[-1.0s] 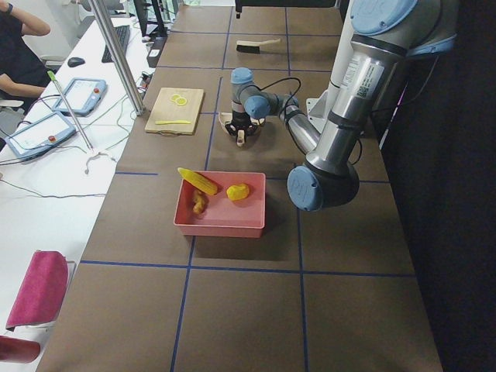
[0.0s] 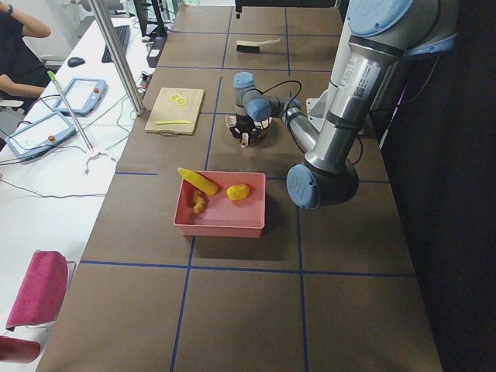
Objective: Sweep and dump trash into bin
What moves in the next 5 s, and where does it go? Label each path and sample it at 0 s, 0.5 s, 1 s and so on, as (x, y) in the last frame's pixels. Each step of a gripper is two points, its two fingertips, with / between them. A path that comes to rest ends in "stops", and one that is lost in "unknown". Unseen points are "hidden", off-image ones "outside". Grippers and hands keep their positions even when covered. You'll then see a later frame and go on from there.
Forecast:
robot's left gripper: (242, 144)/(249, 144) (243, 142)/(250, 143) (237, 139)/(256, 140) (231, 128)/(252, 129) (218, 137)/(234, 129) (201, 174)/(215, 161) (197, 219)/(206, 200) (202, 270)/(211, 244) (209, 278)/(217, 250) (212, 282)/(216, 254) (213, 284)/(217, 256)
robot's right gripper: (239, 19)/(241, 13) (239, 19)/(241, 13) (239, 19)/(240, 14) (238, 19)/(239, 13) (236, 16)/(238, 11) (234, 10)/(236, 4) (240, 3)/outside (252, 3)/outside stops

